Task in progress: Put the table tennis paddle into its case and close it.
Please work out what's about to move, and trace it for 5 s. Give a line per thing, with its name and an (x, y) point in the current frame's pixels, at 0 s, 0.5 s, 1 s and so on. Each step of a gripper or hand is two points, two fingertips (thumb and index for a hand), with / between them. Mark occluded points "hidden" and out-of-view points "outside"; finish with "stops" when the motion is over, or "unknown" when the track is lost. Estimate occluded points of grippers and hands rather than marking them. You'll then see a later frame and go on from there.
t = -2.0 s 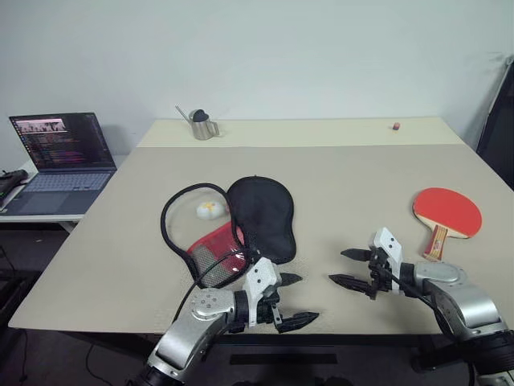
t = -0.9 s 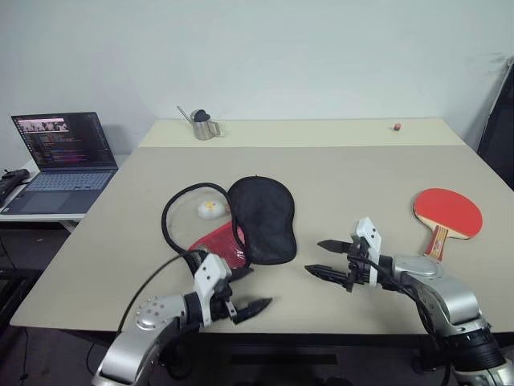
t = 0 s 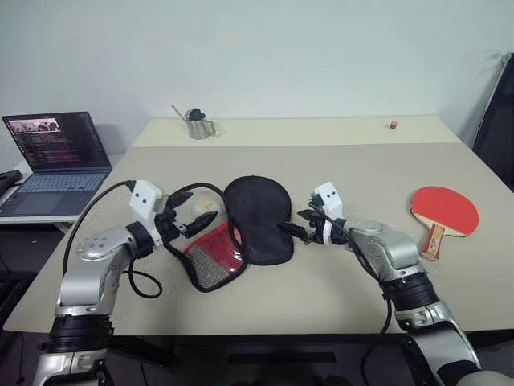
red table tennis paddle: (443, 216) (432, 211) (426, 209) stops
red and black paddle case: (226, 228) (218, 230) (206, 234) (209, 229) (238, 220) (268, 210) (294, 205) (303, 207) stops
white duck zipper charm: (206, 210) (198, 212) (190, 213) (190, 213) (210, 205) (231, 197) (251, 191) (259, 189) stops
left gripper: (194, 194)/(218, 212) (190, 203)/(208, 224) (188, 212)/(200, 239) (188, 216)/(199, 243) (211, 210)/(220, 239) (234, 204)/(241, 235) (255, 202)/(259, 234) (261, 204)/(264, 236) (263, 205)/(267, 237) (275, 198)/(281, 232) (276, 197)/(283, 231)
right gripper: (296, 213)/(277, 225) (284, 223)/(266, 234) (262, 231)/(245, 234) (262, 225)/(259, 223) (291, 218)/(288, 215) (320, 211)/(317, 208) (347, 208)/(343, 205) (353, 214)/(350, 211) (365, 213)/(354, 201) (417, 206)/(394, 207) (425, 225)/(405, 226)

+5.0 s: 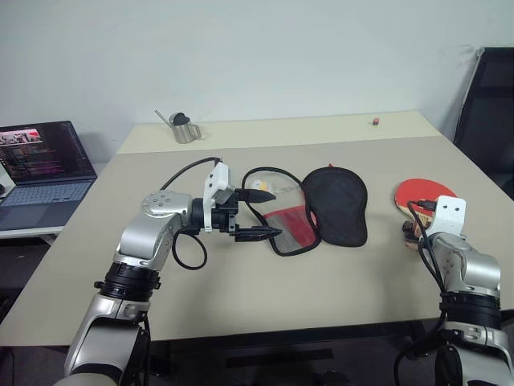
red table tennis paddle: (426, 207) (417, 206) (406, 188) (392, 165) (347, 186) (337, 191) (337, 192) (337, 192) (333, 193) (335, 196) (336, 198)
left gripper: (276, 197)/(283, 231) (275, 197)/(282, 231) (259, 196)/(268, 228) (239, 195)/(251, 224) stops
right gripper: (425, 225)/(405, 226) (410, 222)/(398, 223) (405, 206)/(394, 208) (398, 188)/(388, 190) (356, 204)/(346, 206) (346, 209)/(336, 210) (349, 209)/(329, 211) (357, 211)/(324, 213) (354, 211)/(323, 214) (356, 215)/(325, 217) (357, 216)/(324, 218)

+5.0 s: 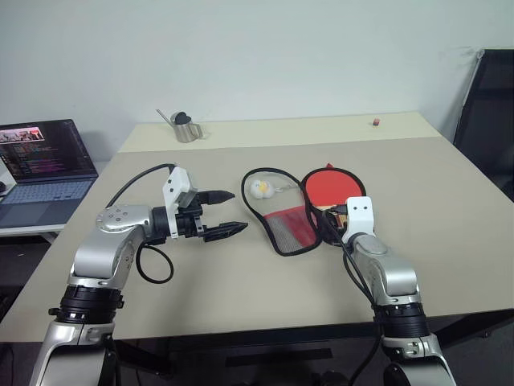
red table tennis paddle: (336, 198) (338, 199) (343, 200) (345, 199) (348, 199) (346, 199) (345, 199) (341, 197) (341, 197) (337, 197) (327, 198)
red and black paddle case: (305, 209) (308, 209) (313, 210) (318, 208) (336, 201) (345, 196) (345, 206) (341, 205) (341, 205) (337, 205) (327, 204)
white duck zipper charm: (262, 189) (265, 189) (270, 189) (272, 187) (273, 186) (271, 186) (271, 185) (268, 186) (268, 186) (264, 187) (255, 189)
left gripper: (235, 195)/(248, 224) (231, 200)/(245, 225) (233, 209)/(249, 230) (265, 208)/(280, 229) (309, 184)/(324, 209) (328, 179)/(344, 206) (317, 181)/(333, 207) (288, 171)/(303, 197) (263, 161)/(279, 189) (263, 164)/(280, 191) (258, 166)/(274, 194)
right gripper: (357, 216)/(324, 218) (345, 200)/(319, 213) (355, 199)/(333, 220) (366, 200)/(344, 223) (395, 197)/(370, 218) (402, 197)/(377, 215) (403, 195)/(376, 208) (387, 197)/(365, 211) (371, 197)/(353, 212) (369, 212)/(347, 216) (344, 217)/(335, 214)

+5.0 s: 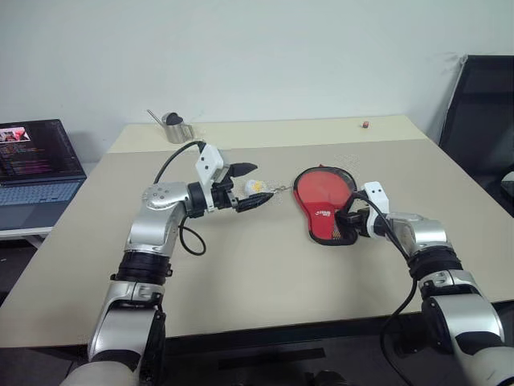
red table tennis paddle: (327, 198) (316, 202) (285, 224) (277, 247) (279, 254) (286, 255) (289, 256) (286, 256) stops
red and black paddle case: (327, 204) (317, 207) (286, 231) (279, 257) (281, 265) (287, 266) (289, 266) (287, 266) stops
white duck zipper charm: (255, 189) (254, 187) (250, 189) (248, 195) (252, 199) (258, 199) stops
left gripper: (258, 166)/(274, 194) (230, 211)/(240, 238) (234, 241)/(241, 272) (234, 252)/(241, 285) (238, 255)/(244, 288) (239, 254)/(245, 287) (240, 250)/(248, 282) (237, 224)/(249, 251) (240, 205)/(255, 224) (251, 192)/(266, 203) (253, 195)/(266, 205)
right gripper: (344, 217)/(335, 214) (328, 223)/(324, 219) (296, 247)/(291, 244) (292, 275)/(287, 272) (294, 282)/(289, 279) (303, 286)/(296, 285) (313, 279)/(297, 291) (305, 238)/(287, 257) (292, 233)/(273, 253) (285, 239)/(266, 259) (285, 236)/(264, 256)

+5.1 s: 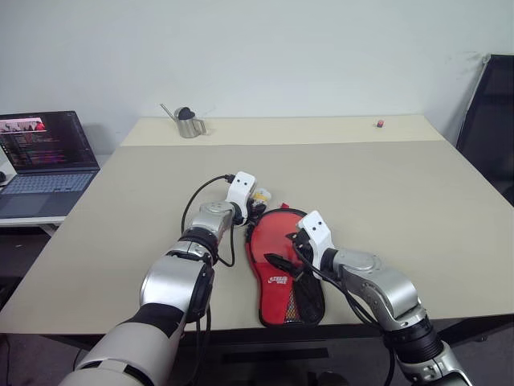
white duck zipper charm: (259, 199) (256, 195) (276, 191) hidden hidden hidden hidden hidden (297, 202) stops
white handheld controller: hidden hidden hidden (18, 145) (32, 152) (50, 165) (42, 183) hidden hidden hidden hidden
left gripper: (253, 195)/(266, 206) (250, 192)/(260, 203) (270, 188)/(278, 198) (287, 190)/(291, 199) (299, 190)/(300, 199) (307, 193)/(307, 202) (306, 202)/(306, 214) (298, 174)/(302, 197) (275, 177)/(287, 201) (280, 207)/(292, 234) (283, 222)/(294, 250)
right gripper: (285, 236)/(263, 256) (291, 241)/(270, 261) (292, 249)/(272, 268) (292, 266)/(272, 283) (292, 274)/(271, 291) (292, 276)/(271, 293) (289, 277)/(269, 294) (289, 272)/(268, 290) (299, 254)/(279, 273) (322, 222)/(301, 238) (320, 190)/(300, 204)
human hand: outside outside outside (19, 128)/(26, 126) (36, 136)/(48, 137) (58, 152)/(77, 156) (51, 170)/(71, 171) outside outside outside outside

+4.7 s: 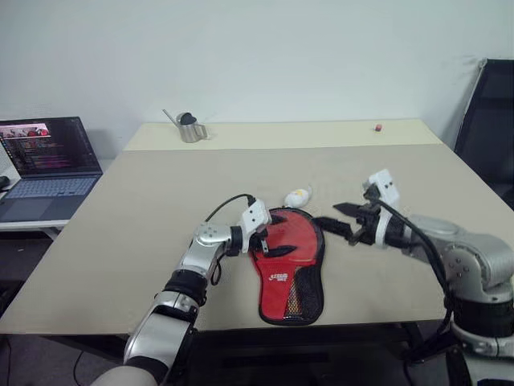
white duck zipper charm: (297, 198) (294, 198) (289, 196) (286, 198) (299, 196) (297, 199) (299, 199) (296, 200) (295, 201) (299, 201) (309, 204)
left gripper: (287, 220)/(298, 248) (280, 224)/(292, 252) (272, 227)/(285, 255) (274, 226)/(286, 254) (281, 226)/(293, 253) (283, 227)/(297, 254) (283, 227)/(297, 254) (277, 229)/(291, 255) (276, 229)/(290, 256) (279, 229)/(293, 257) (285, 229)/(299, 257)
right gripper: (333, 206)/(312, 220) (312, 180)/(292, 194) (291, 181)/(275, 197) (285, 191)/(277, 202) (299, 189)/(293, 199) (307, 186)/(300, 195) (300, 189)/(292, 200) (294, 194)/(288, 205) (293, 197)/(287, 207) (298, 200)/(292, 209) (313, 204)/(308, 213)

